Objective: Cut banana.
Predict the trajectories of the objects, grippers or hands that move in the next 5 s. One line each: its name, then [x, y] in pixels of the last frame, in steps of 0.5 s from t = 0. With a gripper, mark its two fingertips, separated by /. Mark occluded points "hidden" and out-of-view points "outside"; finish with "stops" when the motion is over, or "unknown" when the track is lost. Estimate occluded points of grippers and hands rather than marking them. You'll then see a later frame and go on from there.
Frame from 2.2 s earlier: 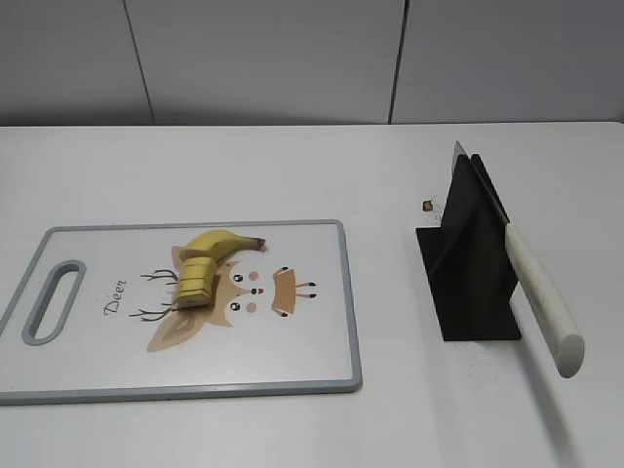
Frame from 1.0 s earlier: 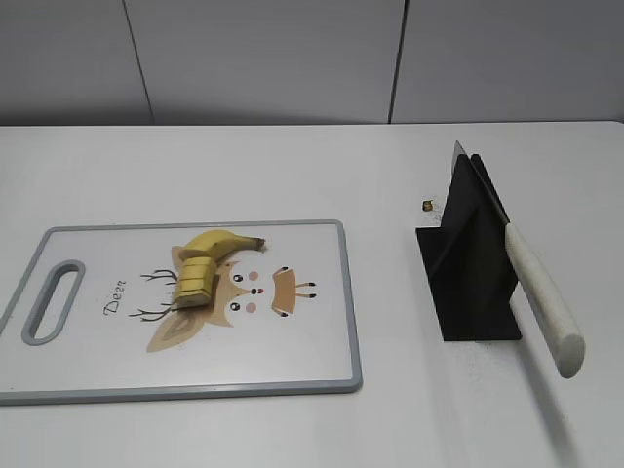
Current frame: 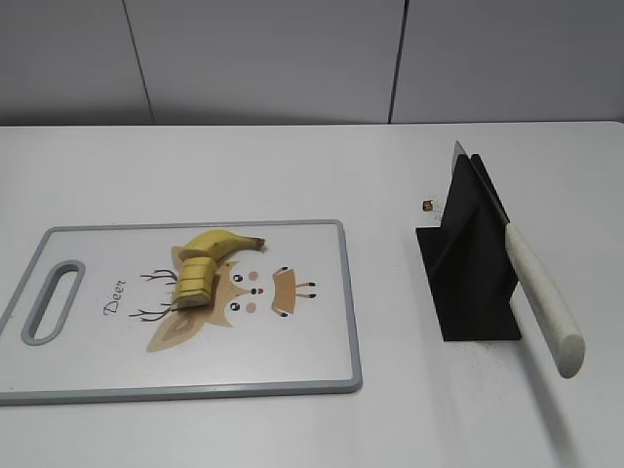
white-handled kitchen knife: [520, 258] [520, 258] [520, 258] [520, 258] [520, 258] [520, 260] [532, 244] [556, 196] [541, 108] [452, 64] [330, 106]
robot's right gripper: outside outside outside [541, 308]/[622, 304] [498, 327]/[568, 325] [524, 345]/[546, 346] [527, 327]/[549, 328] [570, 275]/[594, 277] [595, 201]/[618, 199] [500, 104]/[515, 96] [417, 167]/[419, 154]

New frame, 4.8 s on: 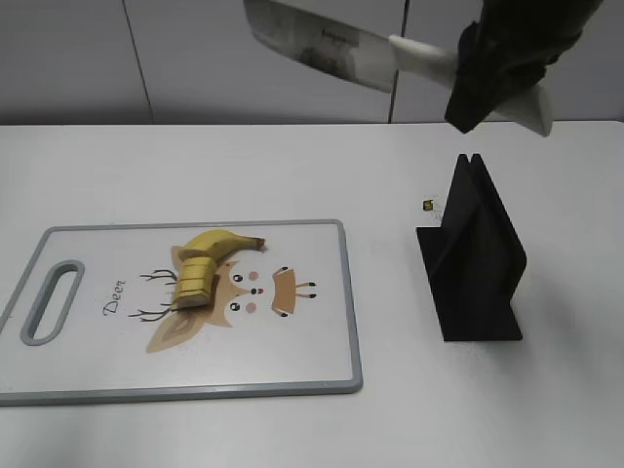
white-handled kitchen knife: [390, 64] [265, 150] [232, 160] [227, 155] [227, 164] [241, 209] [246, 222] [248, 235] [249, 248] [250, 254] [251, 237]
robot's left gripper: outside [24, 65]/[22, 133] [81, 132]/[75, 187] [93, 162]/[90, 185] [100, 172]/[100, 173] [132, 213]/[132, 214] [143, 221]/[143, 222] [147, 234]/[147, 235] [153, 249]/[153, 250] [159, 252]/[159, 254] [151, 238]/[151, 240]
robot's right gripper: [455, 126]/[465, 116] [366, 187]/[365, 173] [339, 179]/[339, 166] [333, 175]/[332, 161] [328, 194]/[331, 182] [331, 252]/[335, 240] [332, 252]/[335, 240] [331, 265]/[334, 253] [330, 274]/[334, 263] [333, 298]/[337, 287] [334, 269]/[337, 257]

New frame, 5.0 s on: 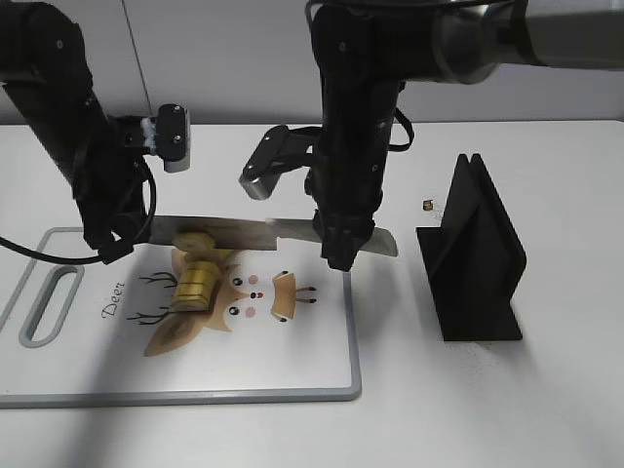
white-handled kitchen knife: [251, 235] [240, 202] [233, 155] [256, 179] [310, 169] [365, 157] [428, 170] [494, 192] [547, 211] [535, 212] [531, 213]
banana slice: [194, 242] [177, 213] [156, 165] [191, 207] [234, 176] [278, 142] [346, 137] [424, 144] [488, 150] [480, 154] [477, 157]
robot's left gripper: [150, 235]/[150, 237] [126, 209]/[126, 211] [90, 153]/[90, 156] [92, 69]/[100, 134] outside outside outside stops
robot's right gripper: [333, 267]/[337, 255] [336, 234]/[340, 222] [341, 189]/[344, 175] [336, 191]/[339, 178] [339, 156]/[347, 145] [386, 197]/[401, 190] [513, 189]/[536, 187] [586, 261]/[610, 262] [553, 274]/[576, 275] [547, 277]/[569, 278] [535, 270]/[557, 271]

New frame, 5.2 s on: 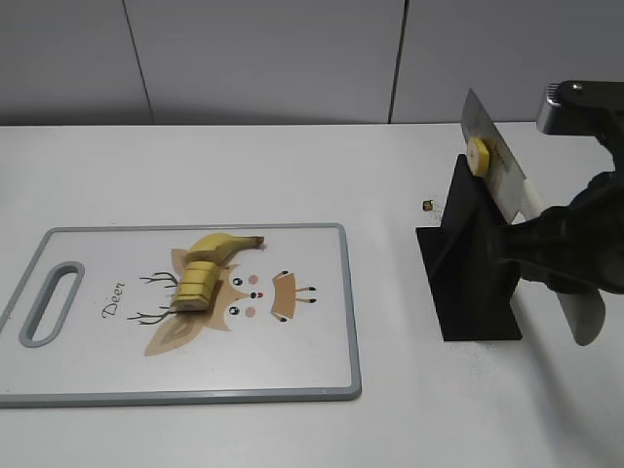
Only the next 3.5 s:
white-handled kitchen knife: [531, 214] [525, 239] [520, 258] stops
robot's right gripper: [536, 272]/[558, 273] [521, 308]/[541, 308] [501, 310]/[560, 311] [492, 264]/[575, 239] outside outside stops

